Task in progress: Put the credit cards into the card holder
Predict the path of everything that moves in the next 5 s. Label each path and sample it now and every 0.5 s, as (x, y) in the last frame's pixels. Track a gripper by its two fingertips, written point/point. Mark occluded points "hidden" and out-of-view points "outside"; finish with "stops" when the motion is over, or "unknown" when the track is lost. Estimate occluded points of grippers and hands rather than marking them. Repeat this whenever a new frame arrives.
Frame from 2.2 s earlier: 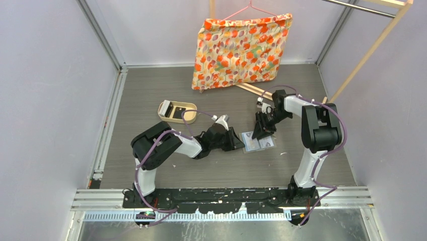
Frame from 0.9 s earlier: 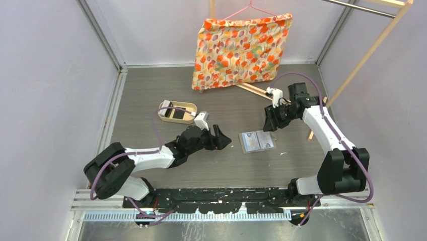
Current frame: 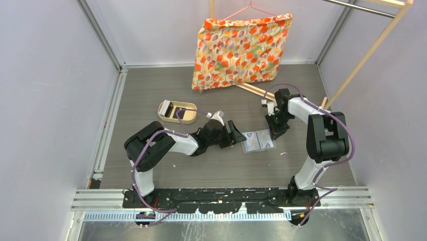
grey card holder: (258, 141) (258, 141) (256, 140) (255, 140) (252, 139) (244, 138) (245, 136) (250, 136) stops
robot's left gripper: (235, 143)/(246, 139) (240, 141)/(250, 137) (245, 142)/(252, 137) (248, 143)/(254, 139) (240, 139)/(241, 139) (232, 132)/(235, 133) (235, 136)/(241, 138) (246, 136)/(253, 136) (251, 132)/(258, 132) (249, 133)/(253, 133) (247, 135)/(250, 135)
robot's right gripper: (273, 139)/(274, 139) (273, 140)/(274, 140) (273, 140)/(274, 140) (273, 140)/(274, 140) (268, 135)/(271, 134) (265, 130)/(269, 129) (262, 132)/(265, 132) (258, 131)/(264, 131) (258, 130)/(265, 130) (255, 127)/(262, 126) (257, 129)/(260, 128)

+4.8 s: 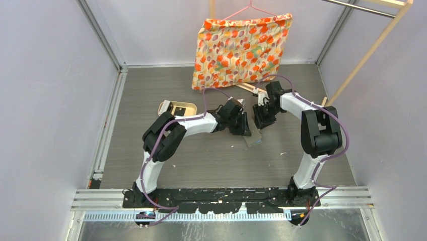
robot's left gripper: (247, 135)/(251, 134) (247, 135)/(250, 134) (246, 134)/(250, 134) (245, 134)/(249, 135) (245, 135)/(249, 135) (245, 134)/(249, 135) (245, 134)/(249, 135) (245, 134)/(249, 134) (245, 134)/(249, 134) (246, 133)/(250, 133) (243, 127)/(248, 127)
robot's right gripper: (255, 129)/(260, 128) (260, 125)/(262, 124) (259, 126)/(266, 124) (260, 130)/(267, 128) (265, 125)/(269, 124) (267, 125)/(269, 124) (268, 128)/(269, 128) (267, 128)/(270, 128) (267, 128)/(269, 127) (267, 127)/(267, 127) (265, 126)/(265, 126)

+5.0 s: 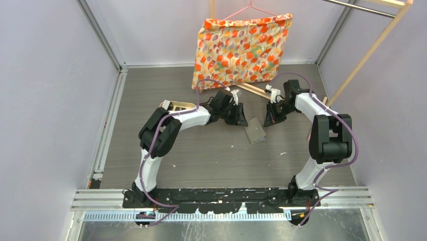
robot's left gripper: (243, 125)/(248, 125) (254, 120)/(256, 120) (254, 126)/(255, 126) (253, 126)/(255, 126) (246, 127)/(249, 126) (241, 124)/(245, 123) (243, 125)/(247, 124) stops
robot's right gripper: (265, 126)/(265, 126) (264, 126)/(264, 126) (261, 129)/(261, 129) (257, 131)/(257, 131) (257, 131)/(257, 131) (256, 132)/(257, 131) (255, 131)/(257, 130) (254, 130)/(257, 128) stops

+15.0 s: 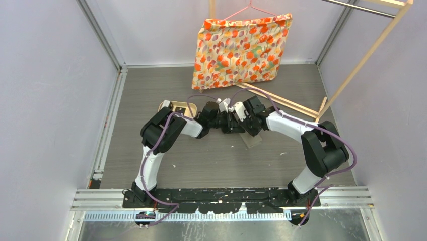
robot's left gripper: (244, 130)/(245, 130) (239, 124)/(241, 124) (220, 113)/(229, 116) (190, 114)/(206, 116) (176, 121)/(192, 127) (175, 127)/(189, 135) (173, 135)/(183, 145) (174, 136)/(186, 143) (164, 140)/(180, 145) stops
robot's right gripper: (251, 133)/(251, 133) (248, 141)/(256, 134) (259, 128)/(267, 120) (271, 113)/(288, 105) (269, 113)/(285, 107) (272, 111)/(289, 107) (277, 110)/(295, 108) (278, 109)/(297, 108) (278, 109)/(296, 109) (277, 110)/(294, 109) (275, 112)/(293, 109)

